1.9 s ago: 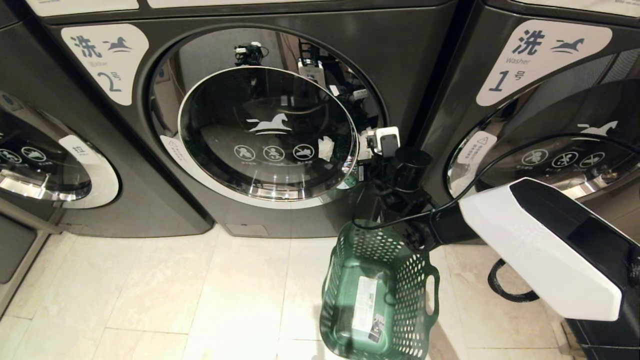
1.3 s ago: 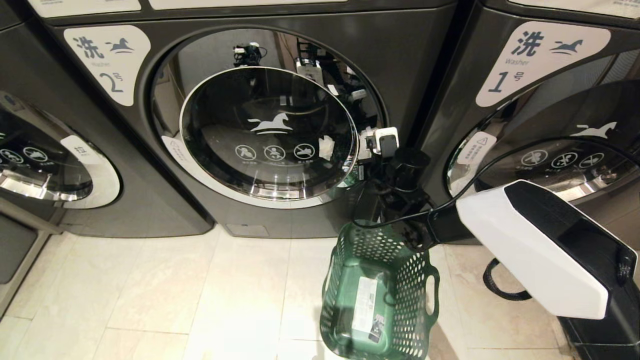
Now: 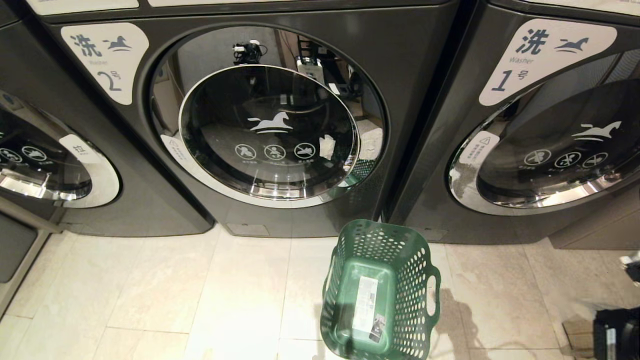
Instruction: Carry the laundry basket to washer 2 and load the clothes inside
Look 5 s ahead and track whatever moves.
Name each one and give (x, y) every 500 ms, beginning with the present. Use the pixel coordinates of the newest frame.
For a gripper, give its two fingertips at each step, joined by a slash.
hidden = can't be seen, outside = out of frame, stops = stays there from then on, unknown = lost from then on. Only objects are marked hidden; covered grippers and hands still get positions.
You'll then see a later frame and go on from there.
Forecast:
robot's left gripper: outside outside outside outside outside outside outside outside (61, 119)/(62, 119) (199, 34)/(200, 33) (260, 18)/(262, 18)
robot's right gripper: (574, 299)/(576, 299) outside outside outside stops

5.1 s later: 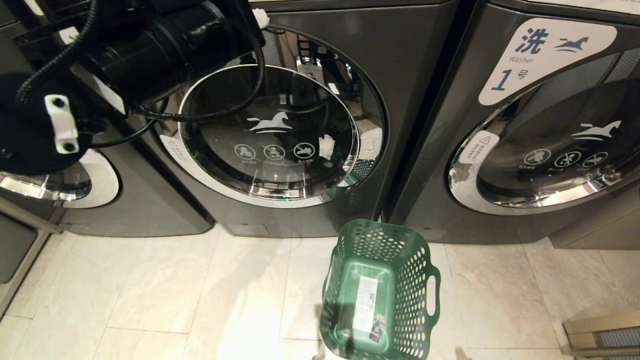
robot's left gripper: (263, 17)/(264, 16) outside outside outside outside outside outside outside outside outside outside

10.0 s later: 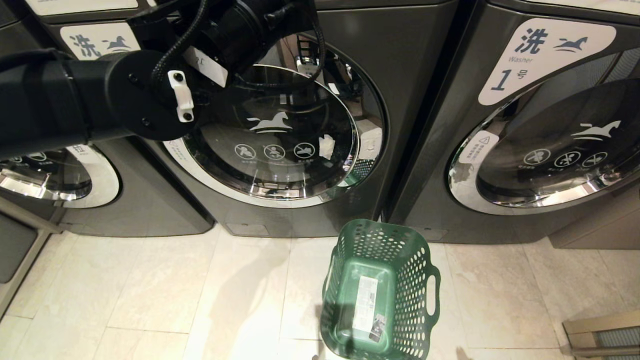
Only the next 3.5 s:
robot's left gripper: outside (304, 7)/(307, 7) outside (219, 10)/(222, 9) (127, 218)/(129, 218) outside outside outside

